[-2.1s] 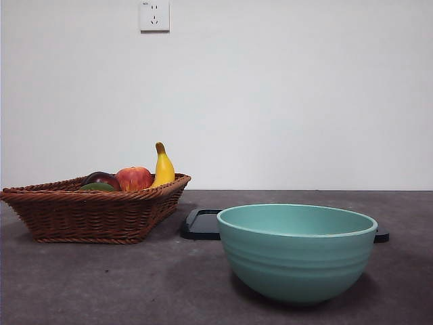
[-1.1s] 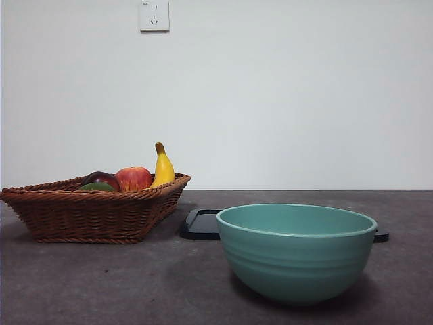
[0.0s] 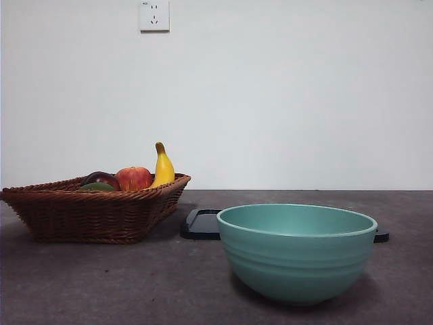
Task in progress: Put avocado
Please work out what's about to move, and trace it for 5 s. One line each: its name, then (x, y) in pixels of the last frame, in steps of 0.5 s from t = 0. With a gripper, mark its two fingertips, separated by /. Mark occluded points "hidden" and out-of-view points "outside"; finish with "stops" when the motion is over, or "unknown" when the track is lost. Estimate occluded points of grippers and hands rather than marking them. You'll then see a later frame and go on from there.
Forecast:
green avocado: (97, 200) (97, 200) (97, 200) (97, 200) (96, 200) (96, 200) (109, 161) (205, 94) (287, 201) (294, 241) (299, 251)
left gripper: outside outside (27, 43)/(75, 32) (46, 127)/(95, 116) (66, 176)/(111, 172) (74, 202)/(110, 200) (93, 161)/(131, 161) (186, 103)/(235, 94) (262, 206)/(319, 207) (270, 247)/(326, 251) (271, 171)/(322, 162)
right gripper: outside (424, 18)/(432, 68) (424, 19)/(432, 69) (424, 19)/(432, 69) (424, 19)/(432, 69) (424, 19)/(432, 69) (424, 20)/(432, 70) (430, 25)/(432, 74) outside outside outside

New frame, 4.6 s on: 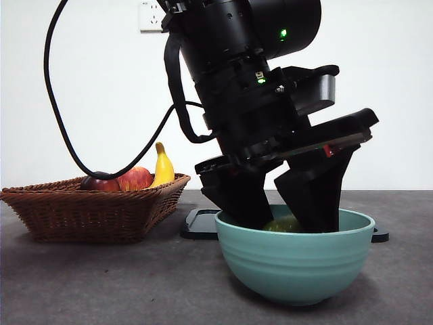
green avocado: (295, 251) (300, 251) (300, 251) (300, 251) (300, 251) (300, 251) (286, 247) (258, 206) (257, 167) (267, 197) (271, 202)
teal bowl: (295, 253) (296, 253) (296, 253) (296, 253) (296, 253) (296, 253) (289, 252) (270, 213) (261, 170) (269, 198) (272, 203)
left gripper: (272, 256)/(327, 261) (271, 147)/(320, 133) (191, 103)/(231, 67) (107, 63)/(136, 5) (107, 60)/(134, 0) stops
right gripper: outside outside outside outside (351, 96)/(395, 131) (305, 198)/(335, 209) (308, 228)/(317, 229) (302, 194)/(308, 194) (292, 155)/(297, 156) (297, 189)/(301, 189) (300, 166)/(314, 168)

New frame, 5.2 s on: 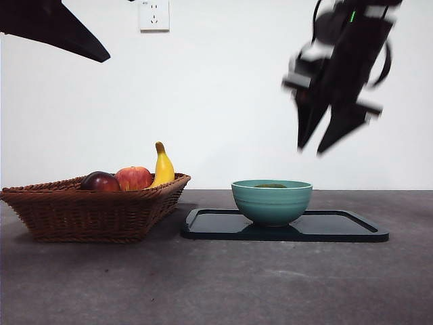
left gripper: (106, 60)/(133, 0) (106, 60)/(133, 0) (106, 60)/(133, 0) (109, 53)/(131, 6) (118, 35)/(124, 26) outside outside outside outside outside outside
right gripper: (300, 150)/(319, 154) (341, 1)/(361, 14) (397, 20)/(415, 45) (399, 20)/(415, 40) (403, 27)/(409, 33) (403, 27)/(409, 33) (403, 27)/(409, 33) (403, 27)/(409, 33) (403, 27)/(409, 33) (410, 5)/(416, 11) outside

